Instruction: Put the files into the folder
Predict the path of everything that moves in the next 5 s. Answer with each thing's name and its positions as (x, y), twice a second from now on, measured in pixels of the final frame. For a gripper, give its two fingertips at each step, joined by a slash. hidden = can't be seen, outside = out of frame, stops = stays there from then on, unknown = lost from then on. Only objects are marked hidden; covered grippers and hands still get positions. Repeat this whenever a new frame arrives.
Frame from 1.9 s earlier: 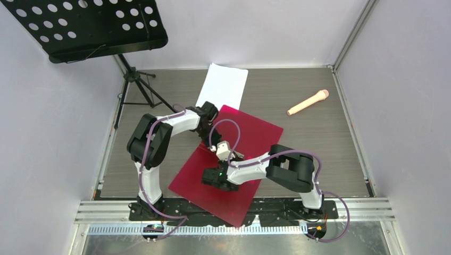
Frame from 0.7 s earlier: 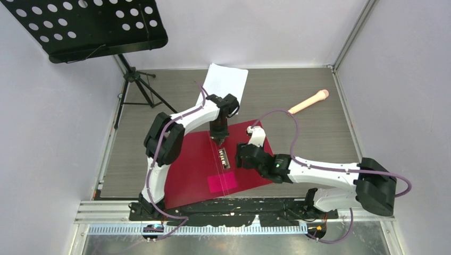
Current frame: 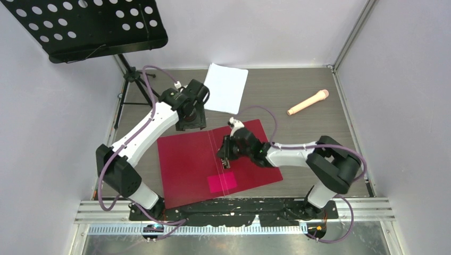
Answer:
robot's left gripper: (186, 129)/(201, 127) (182, 134)/(196, 132) (194, 99)/(213, 96) (190, 92)/(207, 85) (197, 99)/(209, 88) (206, 103)/(215, 91) (210, 107)/(220, 97) (208, 106)/(218, 97) (210, 107)/(220, 97) (213, 107)/(221, 98) (215, 106)/(221, 100)
robot's right gripper: (217, 154)/(219, 154) (209, 137)/(213, 137) (221, 101)/(234, 105) (229, 100)/(241, 106) (229, 99)/(241, 106) (229, 99)/(242, 106) (236, 96)/(250, 103) (245, 90)/(259, 96) (239, 93)/(253, 99) (230, 96)/(244, 101) (227, 96)/(239, 102)

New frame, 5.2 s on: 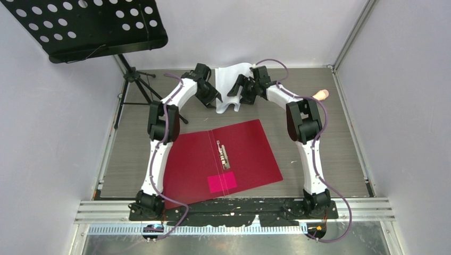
white paper sheets: (231, 86) (234, 87) (247, 95) (249, 141) (246, 147) (247, 150) stops
robot's left gripper: (217, 107)/(222, 102) (211, 112)/(221, 104) (208, 141)/(223, 137) (210, 151)/(223, 148) (213, 153)/(224, 151) (214, 153)/(224, 151) (214, 152)/(224, 150) (214, 147)/(224, 145) (216, 132)/(227, 129) (216, 131)/(227, 128) (209, 133)/(225, 129)
robot's right gripper: (227, 96)/(238, 102) (234, 101)/(234, 102) (250, 114)/(251, 114) (256, 156)/(256, 157) (252, 162)/(253, 162) (245, 161)/(257, 162) (253, 159)/(272, 158) (254, 131)/(272, 134) (254, 132)/(267, 133) (249, 136)/(263, 136) (252, 123)/(270, 125)

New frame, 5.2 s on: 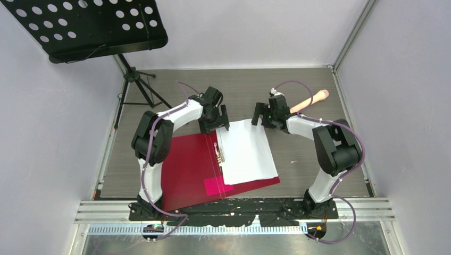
robot's left gripper: (211, 133)/(227, 129) (216, 132)/(232, 128) (213, 132)/(229, 128) (220, 107)/(235, 105) (231, 115)/(239, 114) (235, 122)/(239, 121) (233, 126)/(236, 126) (228, 129)/(236, 128) (222, 127)/(229, 126) (222, 130)/(228, 129) (223, 131)/(227, 130)
robot's right gripper: (252, 122)/(269, 125) (242, 122)/(258, 124) (244, 125)/(261, 128) (255, 145)/(265, 146) (262, 184)/(265, 184) (259, 190)/(262, 190) (254, 189)/(257, 189) (256, 188)/(258, 188) (256, 188)/(259, 188) (257, 188)/(259, 188) (250, 187)/(255, 187)

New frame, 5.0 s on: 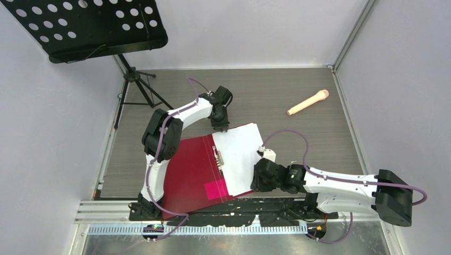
robot's left gripper: (223, 131)/(227, 130) (215, 128)/(229, 126) (206, 158)/(211, 157) (220, 178)/(221, 178) (226, 182)/(226, 182) (227, 182)/(227, 182) (222, 181)/(222, 181) stops
robot's right gripper: (251, 187)/(255, 187) (247, 182)/(258, 180) (262, 168)/(268, 168) (261, 162)/(277, 163) (256, 162)/(273, 164) (252, 166)/(269, 167) (254, 162)/(272, 162) (254, 152)/(272, 153) (254, 151)/(271, 152) (251, 152)/(269, 153) (250, 155)/(267, 155)

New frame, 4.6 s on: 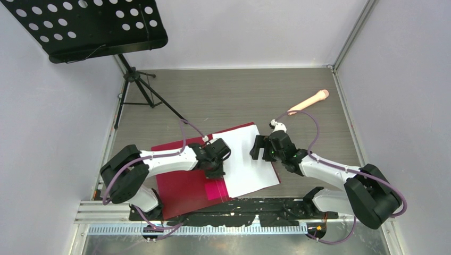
red folder: (211, 169) (211, 169) (211, 169) (212, 169) (215, 167) (219, 164) stops
white paper sheets: (244, 161) (244, 161) (244, 161) (244, 161) (247, 161) (252, 160) stops
robot's left gripper: (221, 178)/(222, 178) (222, 178)/(222, 178) (218, 172)/(218, 172) (214, 154)/(214, 154) (219, 152)/(219, 152) (223, 149)/(223, 149) stops
robot's right gripper: (250, 153)/(268, 153) (250, 154)/(267, 155) (252, 151)/(270, 151) (256, 140)/(274, 143) (255, 139)/(272, 142) (258, 134)/(276, 138) (255, 127)/(271, 131) (253, 125)/(270, 130) (255, 124)/(271, 129) (253, 123)/(269, 128) (250, 125)/(266, 129)

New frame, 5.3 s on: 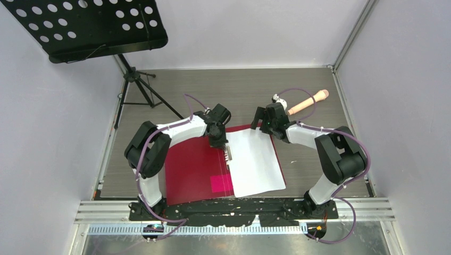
robot's left gripper: (224, 148)/(224, 148) (224, 147)/(224, 147) (224, 146)/(224, 146) (224, 146)/(224, 146) (224, 146)/(224, 146) (224, 146)/(224, 146) (222, 144)/(222, 144) (212, 136)/(216, 135) (214, 135)/(220, 133) (220, 136)/(221, 136) (222, 138)/(222, 138)
robot's right gripper: (252, 125)/(269, 129) (263, 132)/(280, 137) (269, 184)/(270, 184) (272, 202)/(273, 202) (267, 194)/(268, 194) (264, 189)/(264, 189) (258, 192)/(262, 191) (260, 151)/(265, 152) stops

